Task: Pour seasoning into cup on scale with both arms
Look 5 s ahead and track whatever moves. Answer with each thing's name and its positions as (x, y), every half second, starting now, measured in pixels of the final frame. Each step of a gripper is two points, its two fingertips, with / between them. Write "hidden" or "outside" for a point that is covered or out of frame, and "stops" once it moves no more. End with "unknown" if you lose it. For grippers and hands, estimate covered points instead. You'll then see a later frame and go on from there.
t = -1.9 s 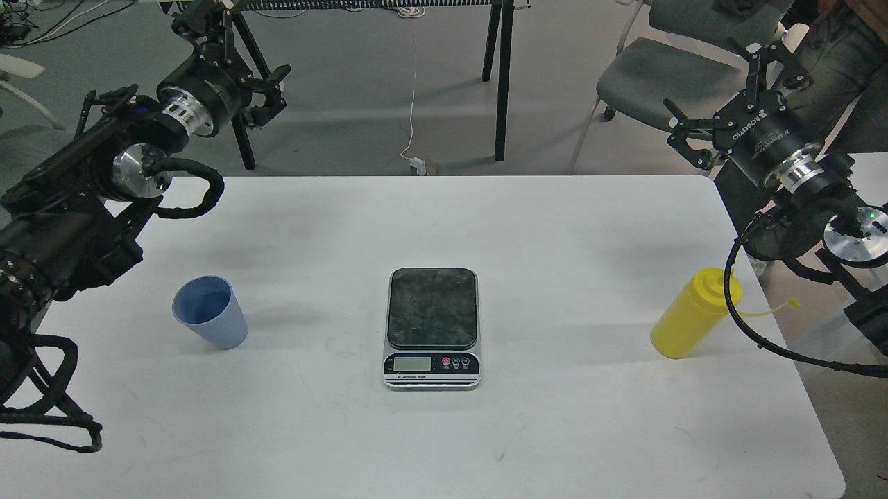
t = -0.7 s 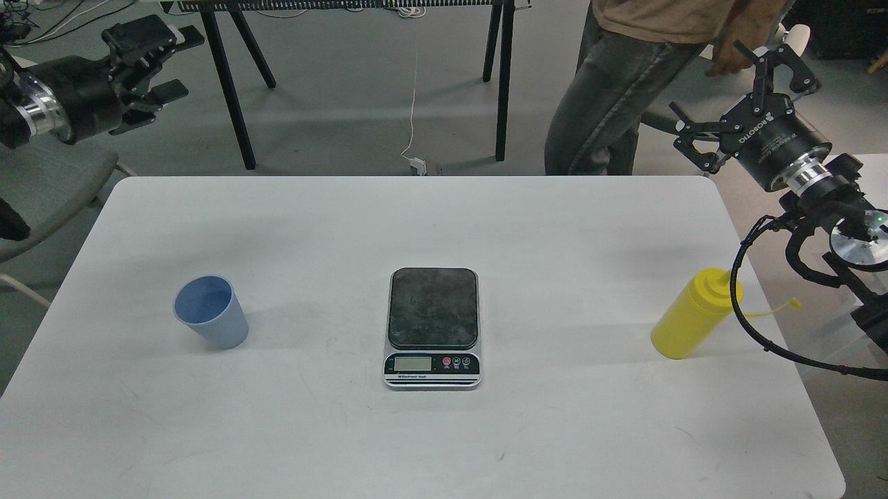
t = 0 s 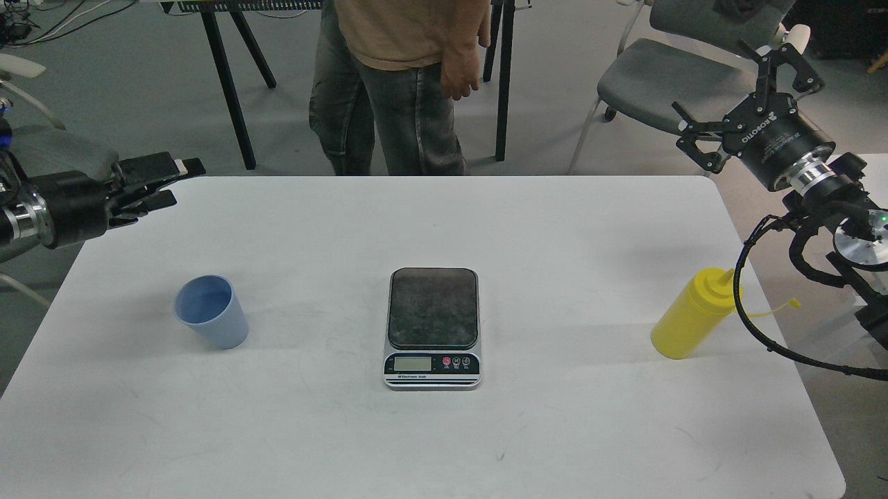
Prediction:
blue plastic cup: (211, 312) (211, 312) (211, 312) (211, 312) (211, 312) (208, 315) (201, 316) (233, 238) (310, 218) (393, 242) (414, 254)
robot's left gripper: (203, 171)/(177, 198) (197, 221)/(156, 229) (196, 258)/(152, 260) (195, 296)/(151, 297) (206, 299)/(163, 300) (194, 322)/(187, 321) (186, 312)/(185, 312) (203, 251)/(203, 251) (318, 188)/(318, 188) (381, 226)/(381, 225) (444, 244)/(443, 243)
robot's right gripper: (742, 42)/(682, 99) (741, 44)/(681, 100) (742, 43)/(682, 99) (742, 41)/(681, 97) (742, 40)/(681, 96) (741, 41)/(681, 98) (739, 44)/(679, 100) (742, 42)/(681, 98) (785, 23)/(716, 78) (816, 22)/(743, 76) (806, 30)/(735, 83)

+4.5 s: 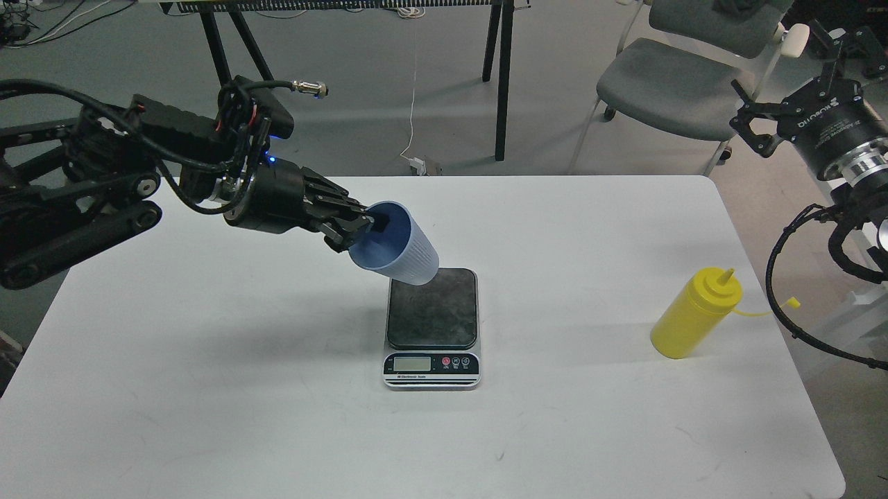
blue plastic cup: (394, 243) (414, 254) (435, 266) (450, 276) (450, 277) (458, 277) stops
robot's left gripper: (383, 227)/(382, 226) (446, 244)/(445, 243) (449, 260)/(448, 258) (446, 263)/(444, 260) (446, 265)/(444, 262) (449, 267)/(442, 258) (460, 254)/(446, 239) (445, 36)/(407, 43) outside outside outside/(145, 35)
robot's right gripper: (816, 23)/(743, 76) (805, 31)/(734, 83) (798, 38)/(729, 90) (790, 41)/(721, 92) (791, 40)/(722, 92) (791, 41)/(722, 92) (789, 47)/(721, 97) (795, 44)/(726, 95) (842, 34)/(765, 84) outside/(848, 165) outside/(843, 347)

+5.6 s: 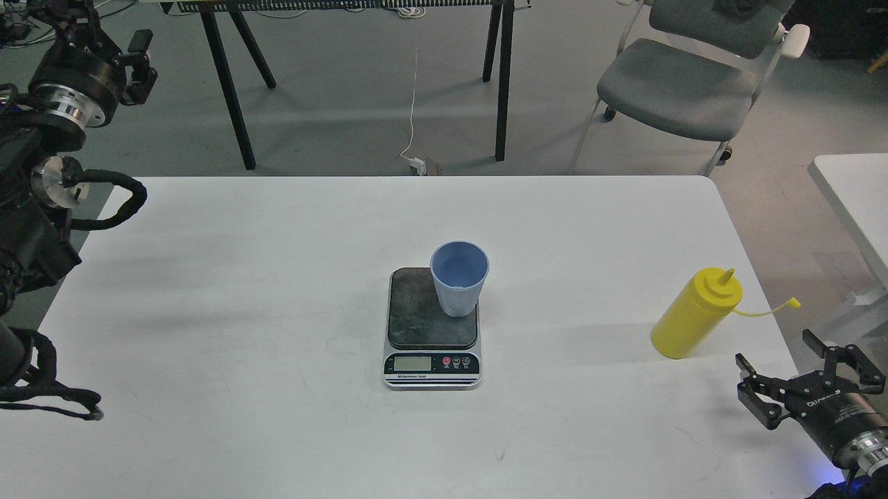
yellow squeeze bottle: (695, 313) (695, 313) (695, 313) (695, 313) (695, 312) (687, 309) (696, 295) (682, 190) (556, 98) (488, 125) (468, 135)
robot's left gripper: outside/(146, 30) outside/(130, 33) outside/(129, 32) outside/(128, 32) outside/(131, 34) outside/(130, 34) outside/(131, 33) outside/(136, 26) outside/(171, 3) stops
robot's right gripper: (813, 333)/(750, 353) (785, 333)/(724, 354) (757, 322)/(698, 343) (743, 290)/(683, 311) (727, 291)/(670, 313) (708, 285)/(665, 302) (703, 286)/(673, 299) (720, 139)/(693, 166) (533, 93)/(546, 112) (469, 133)/(493, 130) (449, 151)/(473, 141)

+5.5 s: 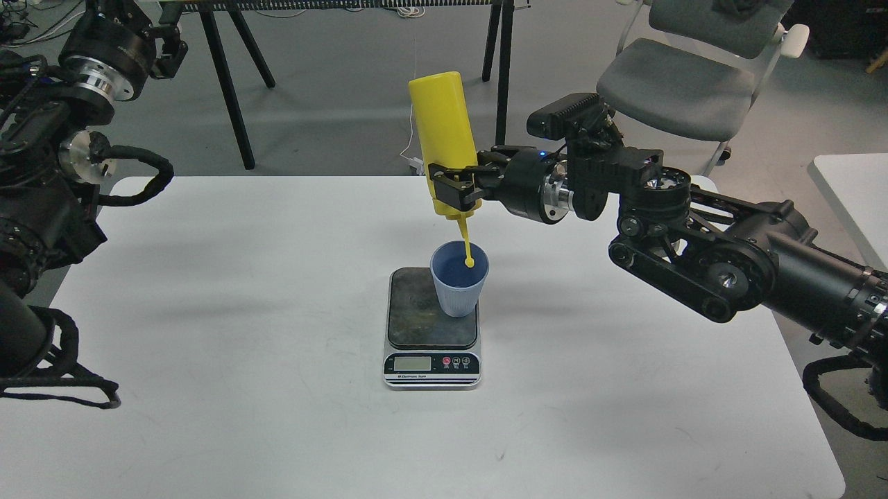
yellow squeeze bottle: (447, 146) (546, 85) (682, 3) (775, 87) (788, 202) (754, 272) (742, 296) (733, 301) (725, 310) (722, 312) (716, 311)
robot's left gripper: outside/(177, 1) outside/(182, 3) outside/(181, 3) outside/(182, 6) outside/(184, 14) stops
robot's right gripper: (429, 169)/(453, 158) (494, 53)/(508, 76) outside (831, 44)/(784, 61) (813, 186)/(773, 192) (777, 271)/(743, 272) (767, 280)/(733, 280) (748, 285)/(715, 284) (748, 295)/(714, 294) (764, 302)/(701, 301) (748, 305)/(686, 306)

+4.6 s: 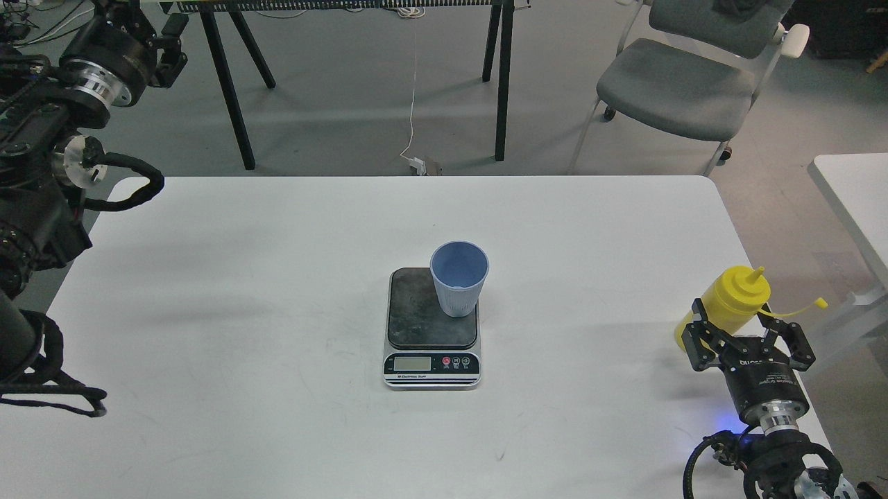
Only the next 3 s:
robot's left gripper: outside/(181, 14) outside/(186, 15) outside/(187, 14) outside/(186, 13) outside/(191, 14) outside/(212, 7) outside
robot's right gripper: (764, 303)/(700, 302) (741, 309)/(680, 312) (755, 332)/(692, 337) (845, 335)/(776, 358) outside outside/(781, 46) (740, 25)/(667, 72)

